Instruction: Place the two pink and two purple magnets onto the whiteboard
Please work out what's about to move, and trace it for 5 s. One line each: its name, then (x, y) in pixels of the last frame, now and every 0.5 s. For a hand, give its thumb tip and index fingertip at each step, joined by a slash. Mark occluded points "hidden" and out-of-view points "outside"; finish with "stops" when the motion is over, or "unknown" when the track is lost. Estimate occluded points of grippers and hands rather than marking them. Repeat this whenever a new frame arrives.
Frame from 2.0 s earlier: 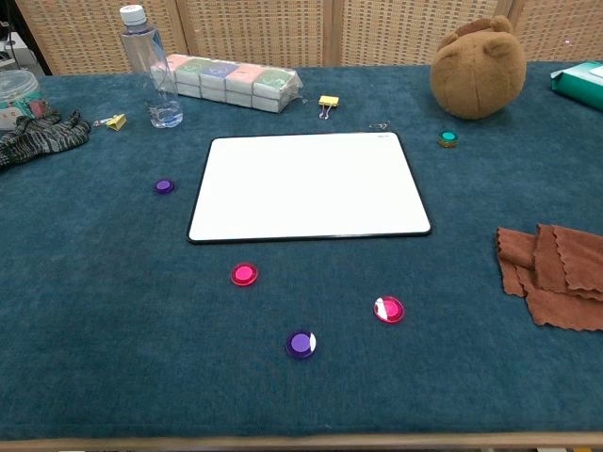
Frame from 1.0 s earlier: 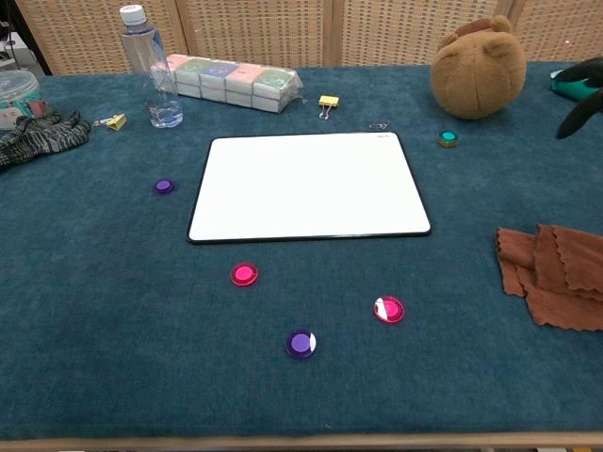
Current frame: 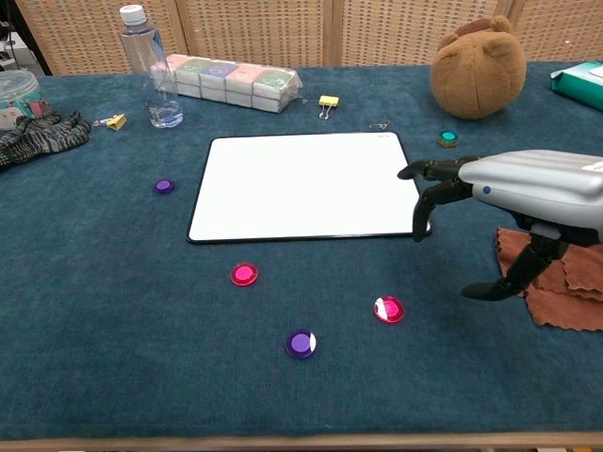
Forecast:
pink round magnet: (388, 309) (388, 309) (388, 309) (388, 309) (388, 309) (387, 310) (390, 270) (389, 211) (378, 199) (379, 213) (380, 216)
right robot hand: (464, 292)/(418, 239) (444, 313)/(404, 266) (427, 323)/(394, 283) (418, 326)/(390, 289) (407, 327)/(383, 293) (397, 325)/(379, 296) (397, 281)/(382, 255) (393, 220)/(382, 198) (382, 202)/(368, 178) (385, 202)/(361, 171) (324, 234)/(291, 187)

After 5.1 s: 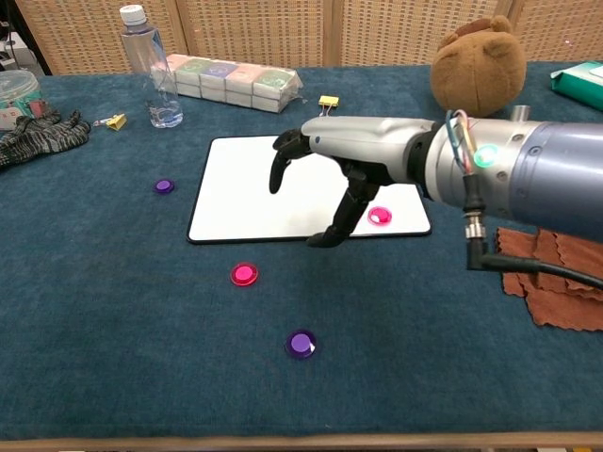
pink round magnet: (244, 274) (244, 274) (244, 274) (244, 274) (244, 274) (244, 274) (244, 274) (243, 264) (262, 218) (298, 211) (302, 215)
right robot hand: (309, 242)/(273, 191) (256, 266)/(225, 219) (239, 282)/(213, 240) (245, 288)/(220, 249) (247, 291)/(227, 258) (249, 290)/(233, 264) (251, 287)/(237, 264) (251, 274)/(241, 253) (269, 229)/(261, 208) (308, 216)/(296, 196) (342, 195)/(323, 173)

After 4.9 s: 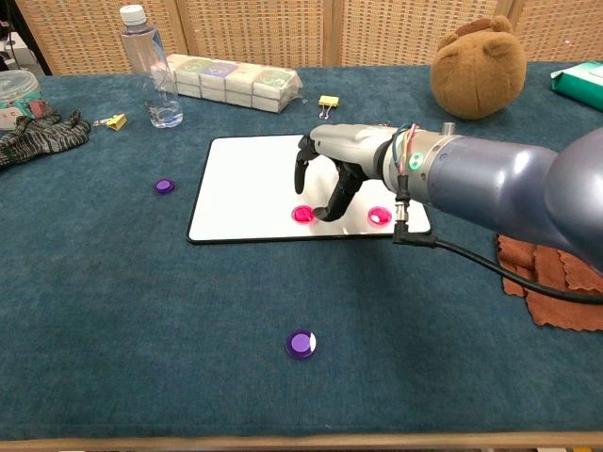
right robot hand: (316, 213)/(299, 192) (447, 126)/(420, 99) outside outside outside outside outside outside outside outside outside
left robot hand: outside outside outside (16, 291)/(130, 167) (110, 322)/(219, 243) (212, 331)/(290, 291) (251, 350)/(324, 316) (279, 356)/(348, 324) (284, 361)/(350, 329) (290, 363)/(349, 331) (295, 362)/(320, 337)

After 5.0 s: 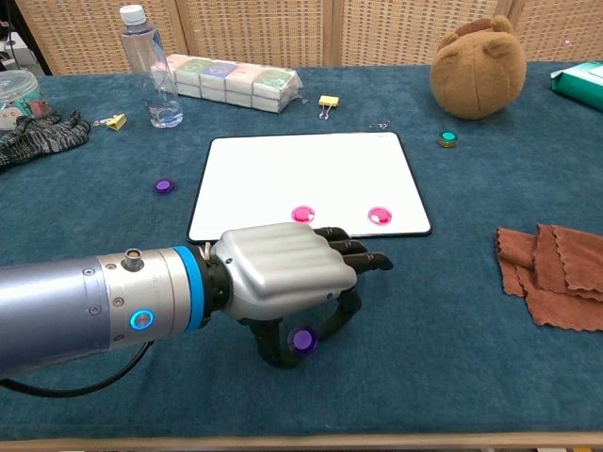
purple round magnet: (302, 340) (297, 321) (281, 254) (254, 174) (261, 167) (268, 170) (271, 181) stops
left robot hand: (295, 362)/(320, 337) (287, 340)/(314, 319) (274, 273)/(297, 250) (252, 191)/(268, 169) (260, 182)/(273, 162) (266, 183)/(281, 163) (261, 179)/(288, 154) (213, 172)/(241, 143) (160, 182)/(181, 154) (155, 191)/(171, 168) (154, 195)/(170, 172)

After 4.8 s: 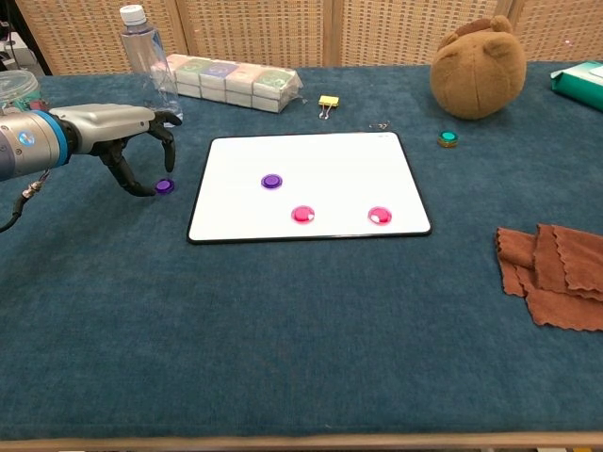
purple round magnet: (164, 186) (164, 186) (162, 187) (164, 174) (179, 167) (201, 172) (206, 178) (212, 180) stops
left robot hand: (154, 193)/(170, 170) (155, 198)/(171, 175) (158, 199)/(169, 181) (161, 186)/(172, 167) (176, 179)/(187, 159) (199, 184)/(207, 165) (203, 192)/(213, 171) (207, 192)/(219, 171) (203, 188)/(229, 155) (144, 136)/(175, 60) outside

